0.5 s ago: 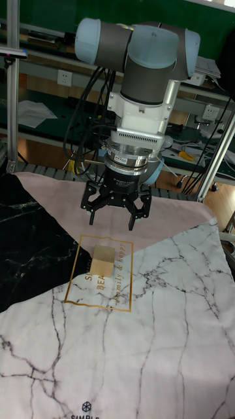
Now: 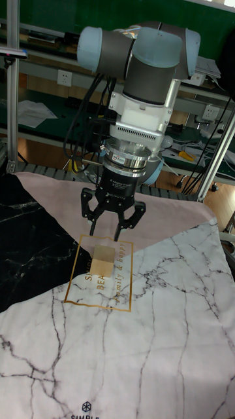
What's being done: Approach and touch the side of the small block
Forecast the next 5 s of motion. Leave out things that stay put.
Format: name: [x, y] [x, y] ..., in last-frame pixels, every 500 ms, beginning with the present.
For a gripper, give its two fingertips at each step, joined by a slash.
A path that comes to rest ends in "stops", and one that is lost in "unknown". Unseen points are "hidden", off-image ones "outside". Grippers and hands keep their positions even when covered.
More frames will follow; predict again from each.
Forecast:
black two-finger gripper: [91, 235]/[116, 240] [96, 243]/[110, 246] [101, 251]/[104, 252] [98, 253]/[101, 254] [94, 252]/[97, 253] [98, 251]/[101, 252] [105, 244]/[108, 245] [112, 238]/[115, 239] [113, 238]/[116, 238] [116, 236]/[119, 237] [110, 241]/[113, 242]

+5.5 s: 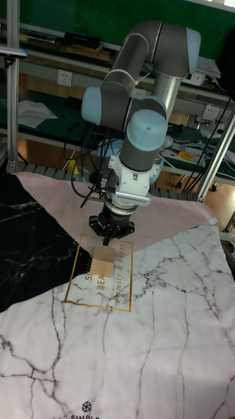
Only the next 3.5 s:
black two-finger gripper: [104, 244]/[107, 245] [103, 246]/[106, 247] [104, 247]/[106, 248] [105, 246]/[108, 247] [105, 245]/[108, 246] [106, 243]/[109, 244] [109, 254]/[112, 254] [111, 259]/[113, 260]

